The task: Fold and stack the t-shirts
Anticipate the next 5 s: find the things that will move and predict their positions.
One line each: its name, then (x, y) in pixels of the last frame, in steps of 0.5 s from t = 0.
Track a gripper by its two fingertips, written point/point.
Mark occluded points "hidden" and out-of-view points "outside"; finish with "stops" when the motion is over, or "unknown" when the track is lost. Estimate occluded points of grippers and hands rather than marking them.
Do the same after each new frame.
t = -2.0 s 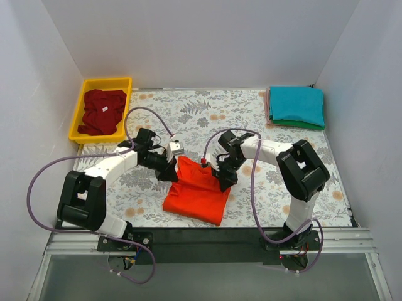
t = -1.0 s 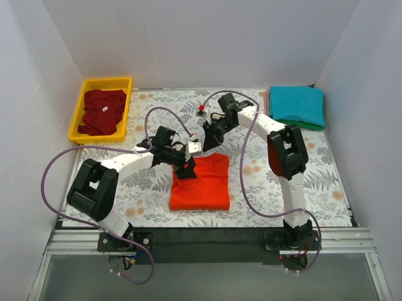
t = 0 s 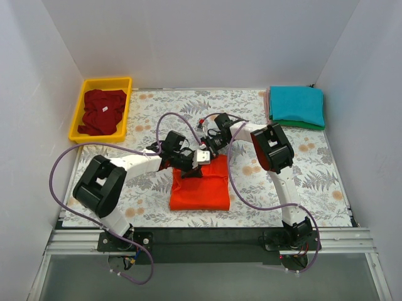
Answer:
orange t-shirt: (200, 184) (200, 182) (200, 178) (200, 175) (201, 172) (201, 172) (201, 172) (201, 172) (201, 172) (200, 170) (199, 165)
robot's left gripper: (203, 176)/(203, 177) (204, 167)/(204, 169) (202, 151)/(202, 153) (201, 149)/(201, 156) (191, 143)/(193, 150) (177, 147)/(182, 149) (177, 151)/(182, 151) (177, 151)/(182, 150) (178, 150)/(181, 150) (176, 146)/(177, 146) (173, 144)/(174, 144)
robot's right gripper: (197, 166)/(197, 166) (197, 168)/(197, 168) (196, 169)/(196, 169) (197, 166)/(199, 165) (204, 144)/(209, 139) (223, 146)/(229, 142) (222, 154)/(228, 152) (221, 154)/(225, 153) (222, 153)/(222, 152) (228, 147)/(228, 147) (227, 146)/(227, 146)

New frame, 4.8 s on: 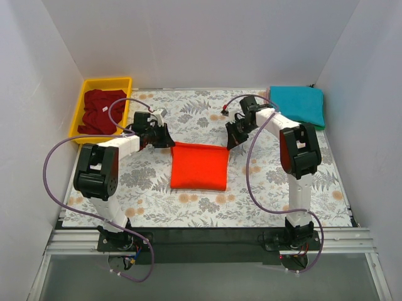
orange t-shirt: (199, 166) (198, 163) (195, 159) (192, 157) stops
robot's left gripper: (174, 144)/(174, 144) (170, 141)/(171, 141) (166, 145)/(167, 145) (162, 145)/(163, 145) (152, 133)/(160, 131) (179, 158)/(182, 155) (176, 172)/(178, 169) (184, 165)/(186, 164) (179, 176)/(181, 174) (180, 139)/(182, 138) (175, 140)/(178, 136)
robot's right gripper: (228, 149)/(228, 149) (226, 143)/(226, 143) (220, 135)/(220, 135) (217, 140)/(217, 140) (216, 130)/(224, 127) (201, 159)/(203, 160) (211, 177)/(211, 177) (189, 157)/(189, 157) (193, 173)/(193, 173) (196, 133)/(196, 133) (205, 138)/(205, 138)

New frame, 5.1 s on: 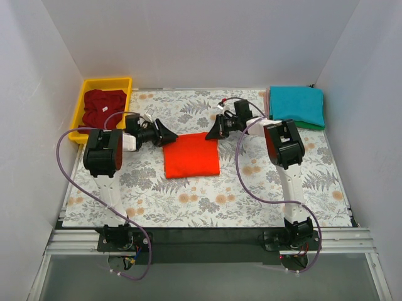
robot's left gripper: (175, 139)/(178, 136) (179, 118)/(186, 123) (215, 174)/(217, 184) (215, 173)/(216, 179) (211, 164)/(212, 165) (216, 160)/(217, 165) (214, 168)/(215, 172) (214, 167)/(214, 168) (218, 162)/(218, 163) stops
robot's right gripper: (206, 138)/(206, 138) (214, 112)/(219, 110) (226, 152)/(239, 156) (231, 154)/(242, 161) (228, 156)/(237, 165) (220, 153)/(228, 162) (223, 150)/(231, 160) (222, 150)/(230, 159) (215, 149)/(222, 159) (208, 146)/(212, 153) (206, 143)/(208, 147)

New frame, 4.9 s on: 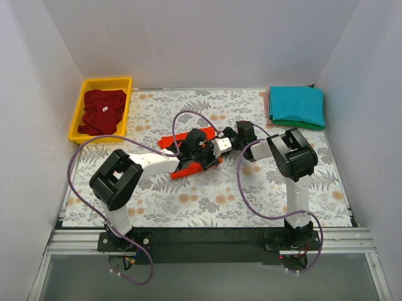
orange t-shirt: (191, 152) (193, 151) (222, 128) (262, 100) (263, 96) (272, 88) (282, 85) (288, 91) (292, 96) (295, 100) (296, 101)
robot's left gripper: (219, 162)/(220, 163) (215, 155)/(218, 161) (187, 138)/(201, 151) (182, 149)/(196, 160) (181, 149)/(195, 161) (181, 150)/(196, 161) (182, 150)/(196, 162) (181, 154)/(196, 165) (182, 155)/(197, 166) (182, 156)/(197, 166) (177, 146)/(193, 150)
robot's right gripper: (206, 143)/(209, 148) (206, 142)/(206, 142) (233, 116)/(233, 116) (265, 85)/(265, 85) (266, 81)/(266, 81) (277, 69)/(277, 69) (290, 69)/(290, 69) (296, 78)/(296, 78) (303, 81)/(303, 81) (302, 86)/(320, 80) (302, 75)/(323, 70)

